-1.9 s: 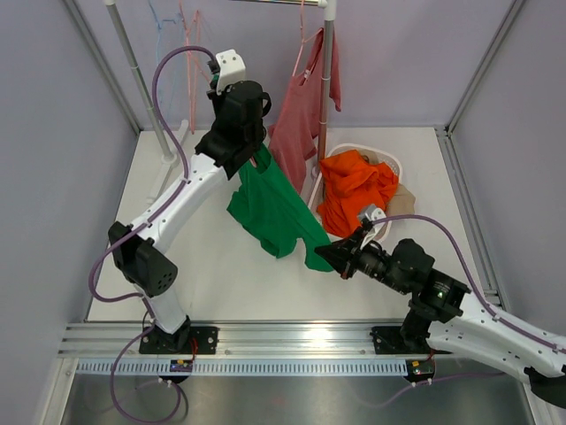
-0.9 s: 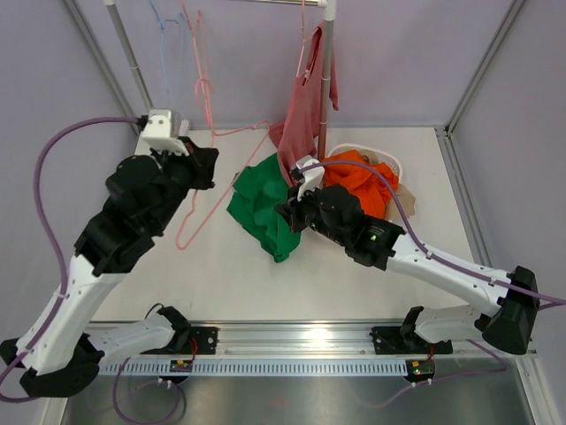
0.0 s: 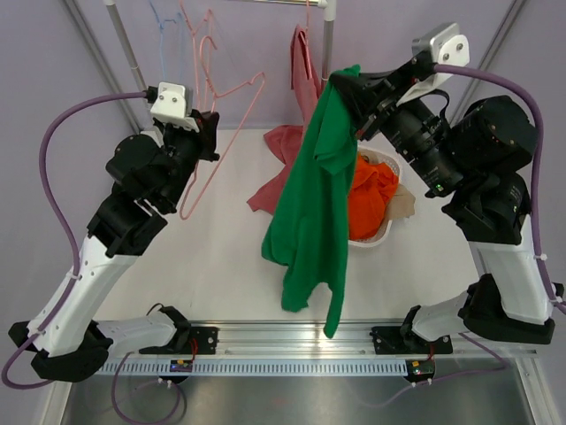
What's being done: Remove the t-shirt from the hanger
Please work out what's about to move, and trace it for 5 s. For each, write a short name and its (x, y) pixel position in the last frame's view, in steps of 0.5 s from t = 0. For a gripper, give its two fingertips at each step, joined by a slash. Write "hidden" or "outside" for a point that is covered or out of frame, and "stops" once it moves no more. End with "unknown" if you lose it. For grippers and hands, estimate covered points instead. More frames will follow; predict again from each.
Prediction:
green t-shirt: (316, 199) (367, 161) (369, 147) (354, 172) (350, 187) (354, 186) stops
pink wire hanger: (216, 127) (213, 93) (220, 78) (222, 64) (228, 53) (225, 53) (222, 61) (221, 65) (228, 64) stops
robot's left gripper: (216, 113)/(217, 113) (209, 76)/(209, 76) (219, 62)/(220, 62) (217, 44)/(217, 44) (224, 40)/(225, 40) (221, 32)/(222, 32) (215, 42)/(223, 42) (201, 22)/(214, 23) (255, 13)/(266, 16) (295, 48)/(303, 51) (300, 50)/(307, 54)
robot's right gripper: (334, 73)/(334, 73) outside outside (354, 146)/(354, 146) (331, 182)/(357, 190) (358, 160)/(389, 168) (365, 137)/(399, 143) (362, 138)/(395, 144) (353, 137)/(386, 140) (356, 139)/(389, 142) (354, 144)/(387, 147)

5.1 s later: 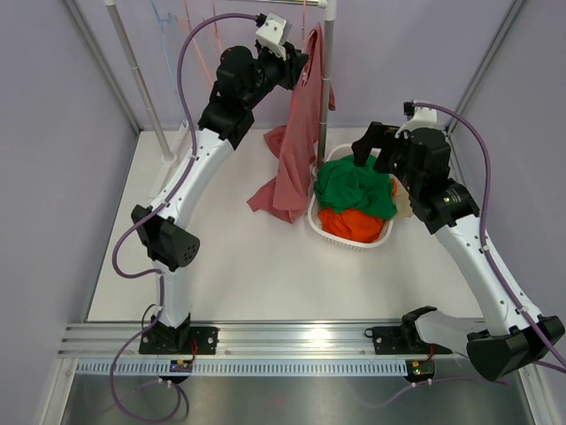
dusty pink t-shirt: (294, 143) (298, 130) (289, 127) (268, 137) (259, 189) (272, 209) (278, 201) (282, 202) (293, 201) (288, 204) (284, 194)
pink wire hanger: (306, 60) (310, 69) (290, 64) (260, 69) (251, 118) (272, 154) (284, 146) (280, 142) (270, 124) (259, 123) (244, 148)
robot's left gripper: (302, 53)/(308, 56) (308, 55)/(309, 55) (287, 48)/(287, 48) (245, 35)/(246, 35) (244, 94)/(244, 94) (266, 128)/(266, 128) (278, 120)/(278, 120) (272, 125)/(273, 124) (259, 99)/(259, 99) (257, 103)/(257, 103) (249, 131)/(249, 131)
robot's right gripper: (354, 145)/(387, 147) (353, 146)/(386, 149) (353, 148)/(385, 151) (352, 151)/(384, 153) (331, 176)/(360, 167) (312, 228)/(335, 211) (299, 233)/(318, 212) (302, 220)/(302, 220) (323, 239)/(323, 239) (310, 238)/(310, 238) (288, 184)/(288, 184)

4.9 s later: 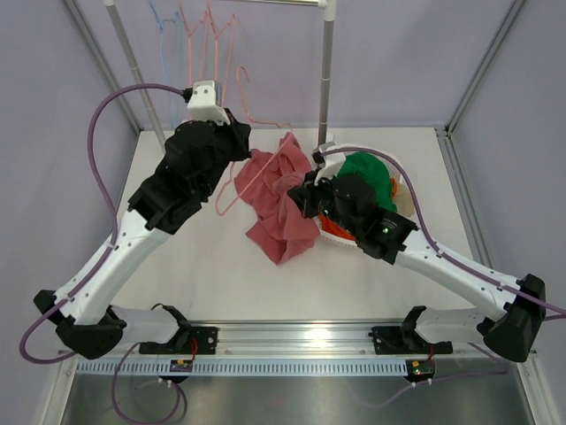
dusty pink t-shirt: (283, 199) (292, 155) (339, 120) (357, 140) (350, 181) (345, 183) (356, 189) stops
pink wire hanger: (248, 146) (214, 165) (215, 140) (220, 115) (229, 77) (245, 74) (260, 68) (261, 65) (261, 62) (265, 67) (267, 68)
robot's left gripper: (248, 127)/(249, 127) (213, 148)/(213, 148) (213, 127)/(214, 127) (219, 104)/(220, 104) (222, 51)/(223, 51) (246, 50)/(247, 50) (258, 48)/(258, 48) (260, 48)/(260, 48) (257, 41)/(257, 41) (260, 47)/(264, 47) (246, 46)/(267, 49)
robot's right gripper: (290, 191)/(290, 191) (323, 66)/(323, 66) outside (421, 1)/(421, 1) (357, 164)/(357, 164) (327, 189)/(327, 189) (338, 172)/(365, 183) (364, 149)/(396, 158) stops

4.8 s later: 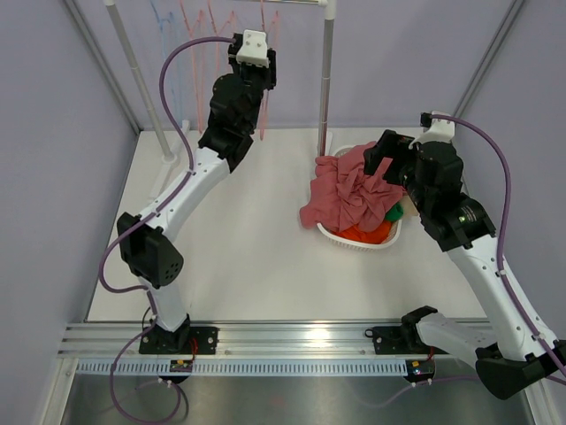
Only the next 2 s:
robot's left gripper: (252, 47)/(270, 49) (213, 56)/(260, 65) (188, 155)/(227, 161) (170, 205)/(206, 208) (174, 211)/(210, 214)
robot's right gripper: (366, 151)/(400, 158) (363, 155)/(397, 157) (359, 169)/(391, 167) (366, 194)/(398, 191) (364, 197)/(396, 193)

